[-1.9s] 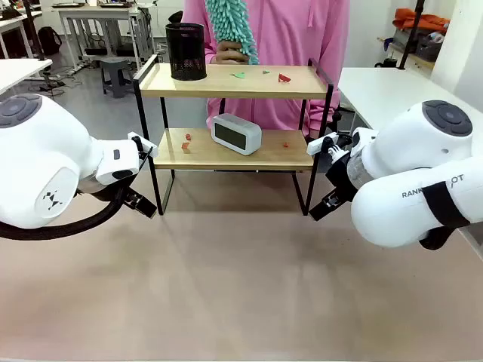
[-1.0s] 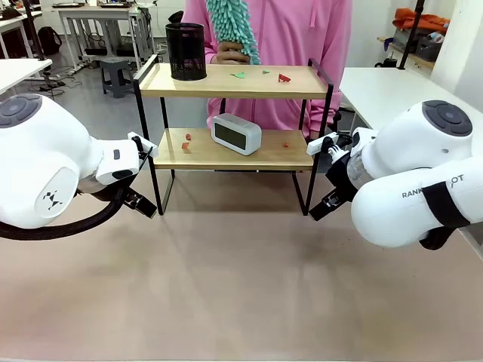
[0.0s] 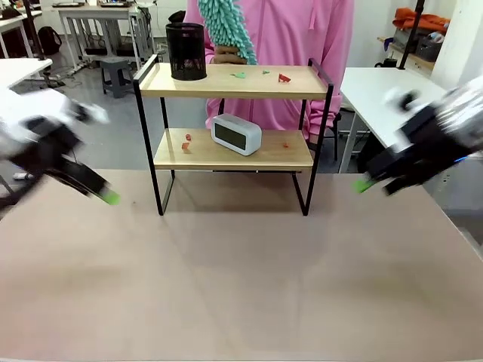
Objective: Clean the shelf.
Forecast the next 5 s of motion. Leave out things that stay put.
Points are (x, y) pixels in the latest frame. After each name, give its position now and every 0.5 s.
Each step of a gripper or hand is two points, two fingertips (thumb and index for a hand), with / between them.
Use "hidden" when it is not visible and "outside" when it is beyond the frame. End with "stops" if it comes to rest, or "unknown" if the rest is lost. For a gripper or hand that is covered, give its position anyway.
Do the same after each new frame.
teal microfiber duster: (223, 17) (212, 15) (149, 15) (98, 65) (91, 84) (91, 84) stops
human hand on the left: (226, 43)/(238, 50) (220, 43)/(230, 50) (174, 42)/(177, 52) (139, 49)/(133, 66) (130, 55)/(125, 73) stops
robot's left gripper: (124, 212)/(103, 201) outside outside outside outside outside outside (27, 71)/(41, 117) (51, 73)/(64, 119) (54, 72)/(65, 116) (64, 78)/(71, 109)
robot's right gripper: (378, 199)/(349, 197) outside outside outside stops

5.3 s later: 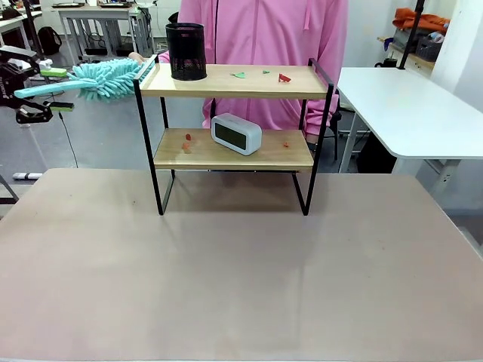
teal microfiber duster: (88, 81) (89, 82) (90, 74) (69, 84) (17, 122) (14, 166) (14, 161) (14, 156) (15, 160) (22, 176) (52, 215)
white digital clock: (236, 134) (236, 134) (236, 134) (236, 134) (236, 134) (236, 134) (237, 121) (238, 107) (242, 59) (245, 15) (245, 18)
human hand on the left: (130, 54)/(125, 72) (131, 54)/(125, 72) (153, 110)/(144, 121) (176, 148)/(166, 156) (202, 160)/(195, 170) (204, 151)/(197, 161) (217, 125)/(211, 139) (230, 99)/(226, 116) (233, 58)/(241, 63) (233, 24)/(253, 16) (233, 25)/(253, 19)
robot's left gripper: (71, 87)/(74, 97) (77, 87)/(79, 96) (79, 91)/(80, 97) (33, 81)/(35, 87) outside outside outside outside outside outside outside

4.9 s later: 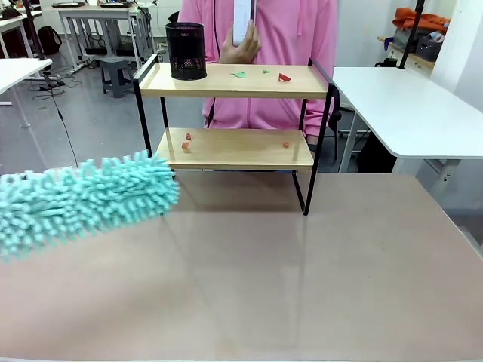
teal microfiber duster: (41, 216) (94, 213) (104, 189) (121, 161) (139, 155) (149, 154) (161, 158) (172, 163) (210, 160) (227, 158) (248, 157)
white digital clock: (243, 19) (254, 14) (275, 14) (295, 17) (290, 14) (280, 15) (277, 16) (275, 17) (276, 17) (282, 17) (285, 19)
small red paper scrap: (188, 137) (188, 137) hidden hidden hidden (189, 137) (196, 137) (202, 138) (241, 137) hidden hidden
orange paper scrap: (185, 146) (185, 146) hidden hidden hidden (186, 146) (193, 146) (199, 146) hidden (255, 147) hidden
human hand on the left: (231, 26)/(251, 20) (241, 20)/(262, 14) (262, 21)/(284, 17) (282, 23)/(304, 22) (278, 18)/(299, 20) (268, 19)/(290, 20) (265, 19)/(287, 21) (263, 20)/(285, 22) (265, 20)/(285, 23) (268, 23)/(290, 25) (272, 24)/(293, 27)
robot's left gripper: outside (24, 250)/(23, 249) (38, 238)/(36, 238) (93, 201)/(88, 201) (121, 189)/(116, 189) (140, 185)/(134, 185) (147, 197)/(142, 197) (164, 200)/(158, 200) (200, 194)/(195, 194) (216, 192)/(211, 192) (235, 191)/(229, 190)

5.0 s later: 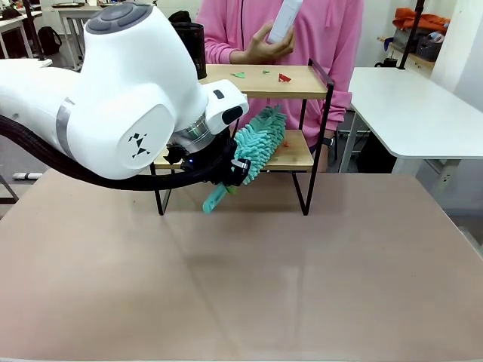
teal microfiber duster: (248, 157) (248, 160) (245, 161) (240, 167) (234, 173) (199, 184) (121, 160) (30, 94) (11, 110) (11, 129) (11, 124)
white digital clock: (285, 19) (286, 19) (288, 20) (290, 20) (291, 21) (293, 22) (292, 22) (290, 21) (286, 21) (272, 45) (243, 106)
small orange paper scrap: (286, 144) (291, 147) (293, 149) (292, 175) (291, 207) stops
human hand on the left: (272, 24)/(293, 27) (272, 24)/(293, 28) (273, 25)/(294, 29) (275, 26)/(295, 30) (276, 26)/(296, 31) (277, 26)/(297, 32) (277, 26)/(297, 31) (275, 26)/(295, 31) (271, 25)/(292, 30) (259, 45)/(272, 53) (233, 97)/(231, 109)
robot's left gripper: (235, 191)/(229, 190) (231, 192)/(226, 190) (227, 193)/(222, 192) (221, 193)/(216, 191) (199, 202)/(196, 200) (158, 206)/(156, 203) (33, 208)/(35, 207) outside outside outside outside

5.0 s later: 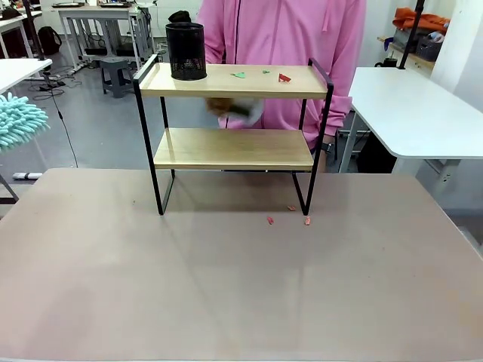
teal microfiber duster: (11, 124) (11, 124) (11, 124) (11, 124) (11, 91) (9, 11) (19, 9) (53, 15) (106, 34) (160, 53) (190, 64)
white digital clock: (243, 106) (203, 130) stops
black mesh pen holder: (186, 51) (186, 51) (216, 33) (246, 16) (243, 6) (239, 11) (248, 8) (266, 7) (268, 8) (269, 9) (271, 11)
human hand on the left: (233, 97)/(231, 109) (214, 118)/(178, 129) (227, 65)/(211, 71) (240, 13)/(243, 12) (234, 2)/(244, 1) (228, 3)/(235, 1) (238, 2)/(246, 0) (257, 2)/(269, 5) (258, 2)/(269, 3) stops
robot's left gripper: outside outside outside outside outside outside outside (24, 31)/(22, 37) (104, 55)/(100, 60) (163, 76)/(159, 79) (188, 89)/(183, 93)

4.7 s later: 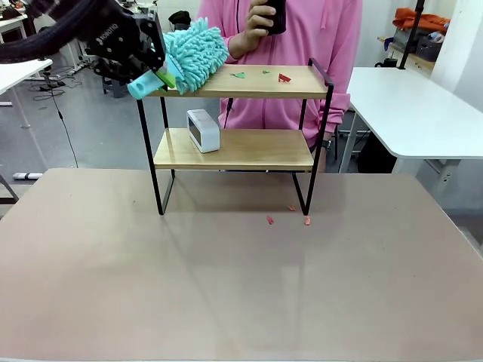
teal microfiber duster: (181, 60) (196, 66) (211, 73) (222, 77) (217, 81) (170, 85) (96, 48) (22, 10) (7, 32) (6, 67) (5, 103)
black mesh pen holder: (270, 10) (272, 12) (274, 14) (275, 17) (277, 21) (277, 21) (277, 21) (276, 20) (257, 29) (233, 40) (209, 51)
large green paper scrap: (239, 75) hidden hidden hidden hidden (242, 216) (242, 245) (242, 274) (241, 280) stops
small green paper scrap: (266, 72) hidden hidden hidden hidden hidden hidden (331, 219) stops
folded red paper scrap: (284, 78) (284, 78) (284, 78) (290, 80) (301, 112) (298, 225) (300, 230) (301, 234) stops
human hand on the left: (260, 2)/(268, 0) (262, 4)/(270, 2) (264, 6)/(271, 5) (266, 8)/(273, 8) (268, 11)/(275, 11) (268, 11)/(275, 12) (268, 11)/(275, 12) (268, 11)/(275, 11) (257, 22)/(250, 18) (244, 36)/(220, 25) (231, 50)/(189, 33)
robot's left gripper: (175, 85)/(170, 88) (198, 94)/(192, 97) (206, 104)/(201, 106) (210, 101)/(205, 103) (197, 97)/(192, 99) (98, 94)/(98, 98) (58, 60)/(59, 66) outside outside outside outside

